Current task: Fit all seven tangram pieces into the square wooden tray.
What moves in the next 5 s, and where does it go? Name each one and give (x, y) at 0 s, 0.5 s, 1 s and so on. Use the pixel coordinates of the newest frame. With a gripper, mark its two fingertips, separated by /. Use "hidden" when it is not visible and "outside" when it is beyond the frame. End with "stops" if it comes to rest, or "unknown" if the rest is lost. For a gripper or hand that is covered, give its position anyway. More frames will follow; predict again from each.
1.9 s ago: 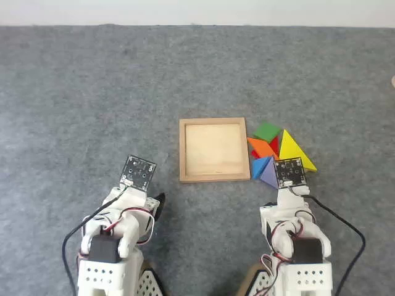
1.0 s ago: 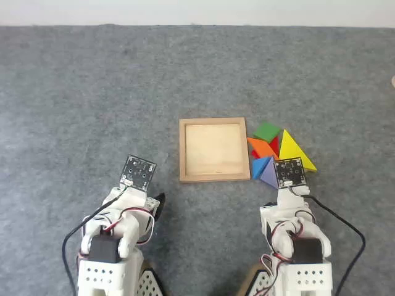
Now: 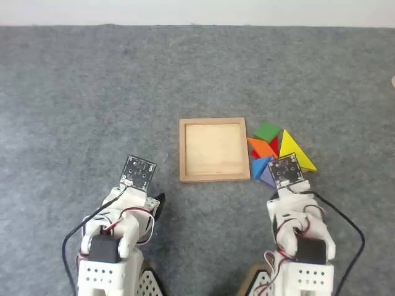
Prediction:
red large triangle: (268, 151) (268, 151) hidden hidden hidden hidden (278, 136) (274, 135) (276, 140) (276, 144) (275, 143)
yellow large triangle: (294, 155) (294, 155) hidden hidden hidden hidden hidden hidden hidden (312, 157) (312, 157)
green square: (267, 132) (267, 132) hidden hidden hidden hidden (269, 122) (270, 116) hidden hidden hidden
orange parallelogram: (264, 149) (264, 149) (264, 149) hidden hidden (265, 148) (265, 142) (261, 137) (260, 139) (259, 142) (257, 145)
blue small triangle: (259, 165) (259, 165) (259, 165) (259, 165) (261, 172) (262, 176) stops
purple medium triangle: (272, 175) (272, 175) (272, 175) (272, 175) (274, 178) (277, 181) (280, 183) stops
right gripper: (276, 195)/(283, 194) (290, 189)/(297, 188) (278, 168)/(285, 165) (270, 152)/(277, 149) (270, 156)/(277, 153) (278, 158)/(285, 156) (285, 151)/(292, 150) (277, 142)/(286, 141) (273, 136)/(287, 134) (269, 131)/(287, 129) (262, 130)/(285, 130)

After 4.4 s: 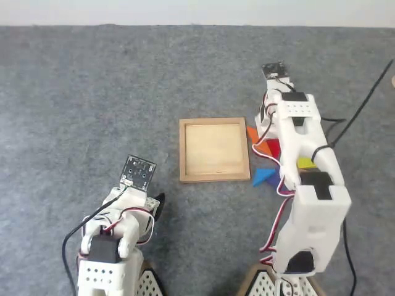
red large triangle: (276, 144) (275, 143) (273, 143) (280, 142) (279, 141) (277, 137) (278, 137) (280, 137) (274, 137) (251, 133) (228, 133)
orange parallelogram: (259, 141) (258, 144) (256, 147) (259, 155) stops
right gripper: (270, 131)/(287, 128) (264, 130)/(285, 129) (257, 129)/(283, 131) (264, 136)/(287, 139) (264, 134)/(287, 138) (263, 128)/(286, 136) (264, 130)/(286, 137) (265, 132)/(288, 138) (262, 133)/(284, 134) (241, 133)/(260, 126) (216, 141)/(229, 125)

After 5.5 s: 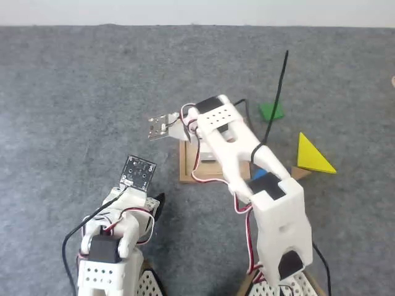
red large triangle: hidden (222, 134) (219, 134) (215, 133) stops
right gripper: (219, 147)/(222, 126) (219, 143)/(222, 123) (219, 140)/(222, 119) (220, 137)/(221, 116) (236, 133)/(241, 113) (293, 131)/(311, 115) (296, 173)/(317, 154) (294, 171)/(315, 153) (292, 170)/(314, 151) (295, 169)/(317, 151) (298, 168)/(319, 151)

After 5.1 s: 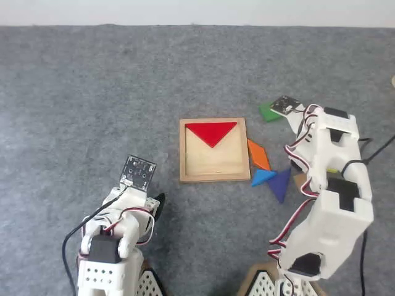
yellow large triangle: (317, 158) (317, 157) (289, 147) hidden hidden (216, 156) (220, 152) (217, 148) (212, 148) (207, 148) (206, 148)
right gripper: (299, 168)/(320, 151) (299, 166)/(320, 150) (278, 154)/(297, 139) (229, 161)/(235, 139) (208, 162)/(226, 149) (222, 168)/(209, 147) (229, 164)/(214, 142) (225, 157)/(210, 136) (218, 147)/(214, 125) (209, 140)/(218, 119) (196, 145)/(214, 129)

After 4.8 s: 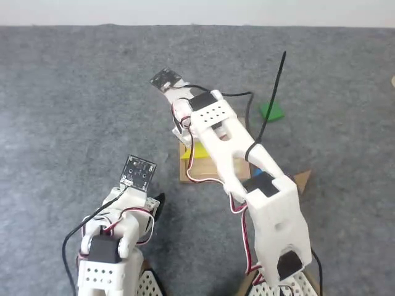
yellow large triangle: (207, 148) (204, 149) (204, 148) (210, 150) (217, 156) (218, 162) (220, 162) (224, 162) stops
left gripper: (159, 193)/(164, 193) (159, 193)/(164, 193) (159, 193)/(164, 193) (159, 193)/(164, 193) (159, 193)/(164, 193) (159, 193)/(164, 193) (159, 193)/(164, 193) (159, 193)/(164, 193) (158, 193)/(166, 194) (158, 189)/(178, 196) (132, 163)/(163, 170)
right gripper: (197, 144)/(215, 128) (194, 146)/(212, 131) (185, 158)/(202, 142) (186, 165)/(203, 149) (197, 170)/(213, 155) (226, 166)/(244, 155) (208, 170)/(225, 157) (214, 171)/(231, 158) (243, 185)/(262, 174) (254, 190)/(273, 180) (244, 174)/(263, 164)

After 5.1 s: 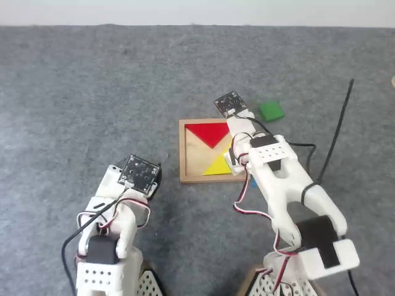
red large triangle: (212, 132) (212, 132) (212, 132) (212, 132) (214, 132) (216, 133) (216, 131) (219, 129) (219, 131) (219, 132) (217, 133)
yellow large triangle: (226, 162) (224, 158) (223, 157) (220, 155) (226, 154) (231, 153) (235, 152) (240, 150) (243, 156) (243, 158) (239, 160)
square wooden tray: (214, 150) (214, 150) (214, 150) (214, 150) (216, 151) (218, 151) (220, 150) (226, 146) (226, 149) (226, 149) (221, 152)
left gripper: (127, 158)/(160, 165) (130, 153)/(165, 159) (177, 148)/(203, 160) (176, 146)/(202, 155) (179, 142)/(206, 152) (197, 149)/(224, 163) (218, 161)/(243, 179) (221, 156)/(244, 171) (198, 168)/(218, 183) (182, 149)/(206, 160) (175, 152)/(197, 164)
right gripper: (242, 171)/(261, 161) (241, 167)/(260, 158) (239, 166)/(259, 156) (240, 165)/(259, 156) (264, 171)/(285, 167) (289, 179)/(312, 177) (284, 173)/(306, 172) (281, 174)/(304, 173) (282, 175)/(305, 173) (281, 171)/(303, 169) (280, 170)/(302, 168)

